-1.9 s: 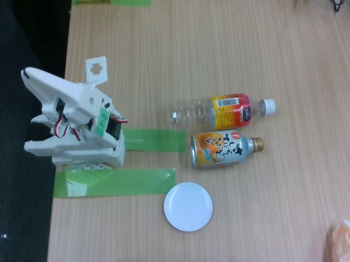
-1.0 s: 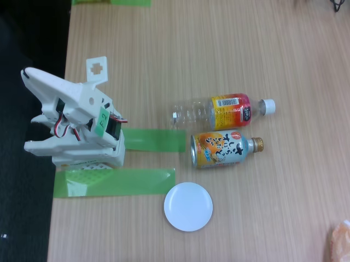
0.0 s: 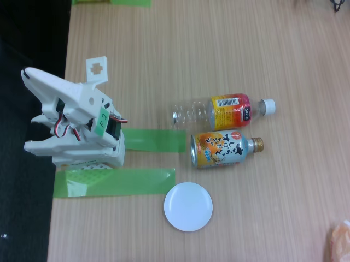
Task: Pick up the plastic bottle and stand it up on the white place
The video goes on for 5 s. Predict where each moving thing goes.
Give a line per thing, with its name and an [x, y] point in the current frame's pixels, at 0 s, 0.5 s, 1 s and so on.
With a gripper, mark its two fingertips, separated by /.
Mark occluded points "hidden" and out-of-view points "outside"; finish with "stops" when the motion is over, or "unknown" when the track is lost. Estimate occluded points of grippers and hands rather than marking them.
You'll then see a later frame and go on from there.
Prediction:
gripper: [23, 72]/[23, 72] [23, 72]/[23, 72] [23, 72]/[23, 72] [23, 72]/[23, 72] [72, 50]/[72, 50] [138, 56]/[138, 56] [135, 55]/[135, 55] [117, 45]/[117, 45] [124, 22]/[124, 22] [184, 7]/[184, 7] [188, 8]/[188, 8]

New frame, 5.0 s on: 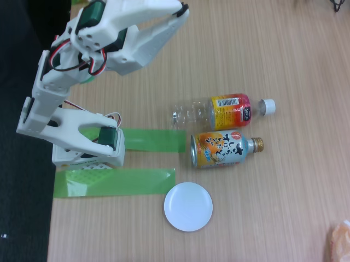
gripper: [188, 8]/[188, 8] [188, 8]/[188, 8] [192, 10]/[192, 10] [192, 10]/[192, 10] [192, 10]/[192, 10] [198, 18]/[198, 18] [198, 18]/[198, 18] [198, 18]/[198, 18] [198, 18]/[198, 18] [198, 18]/[198, 18] [281, 55]/[281, 55]

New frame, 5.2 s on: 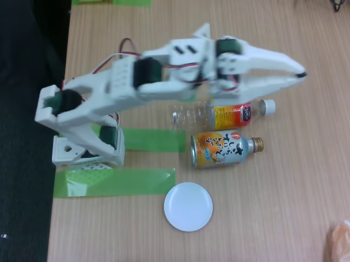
gripper: [307, 71]/[307, 71] [319, 33]/[319, 33] [312, 18]/[312, 18] [307, 9]/[307, 9] [305, 48]/[305, 48] [300, 64]/[300, 64] [294, 82]/[294, 82] [267, 107]/[264, 91] [259, 117]/[256, 101] [276, 111]/[272, 96] [276, 113]/[272, 97]

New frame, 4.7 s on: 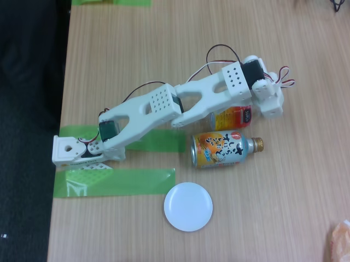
clear plastic bottle with red-yellow label: [221, 112] [221, 112] [221, 113] [221, 115] [221, 116] [219, 120] [215, 127] [211, 134] stops
orange and blue metal juice can: [225, 148] [225, 148] [225, 148] [225, 149] [225, 149] [232, 158] [244, 172] [255, 186] [260, 189] [251, 190] [241, 191]
small white plate: [188, 207] [188, 207] [188, 207] [188, 207] [188, 207] [187, 208] [185, 211] [184, 213] stops
gripper: [277, 112]/[273, 96] [273, 114]/[269, 99] [276, 101]/[272, 86] [275, 106]/[272, 91] [274, 110]/[271, 95] [273, 119]/[269, 104] [269, 120]/[265, 105] [269, 120]/[268, 114] [275, 117]/[270, 99] [273, 130]/[269, 112] [273, 133]/[269, 114]

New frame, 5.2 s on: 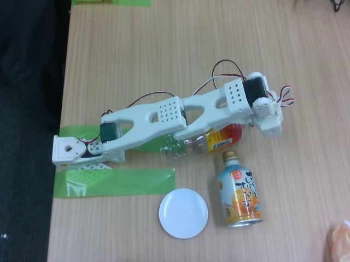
orange and blue metal juice can: [239, 192] [242, 191] [245, 191] stops
gripper: [274, 132]/[269, 113] [272, 124]/[266, 106] [271, 124]/[266, 105] [269, 123]/[263, 104] [268, 125]/[262, 106] [266, 119]/[259, 101] [265, 121]/[259, 103] [261, 122]/[255, 105] [260, 123]/[255, 108] [260, 124]/[257, 114] [268, 119]/[264, 109]

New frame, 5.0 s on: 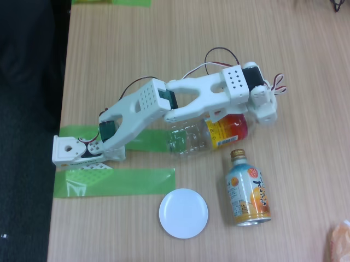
clear plastic bottle with red-yellow label: [215, 133] [217, 126] [236, 136] [232, 160] [227, 189] [206, 188] [203, 195] [198, 195] [192, 195] [192, 196] [191, 198]
gripper: [268, 119]/[264, 109] [274, 105]/[270, 95] [292, 110]/[289, 98] [272, 150]/[273, 136] [262, 181]/[267, 165] [230, 183]/[237, 168] [215, 186]/[224, 171] [202, 187]/[211, 172] [197, 188]/[206, 174] [196, 190]/[205, 176] [197, 191]/[206, 177]

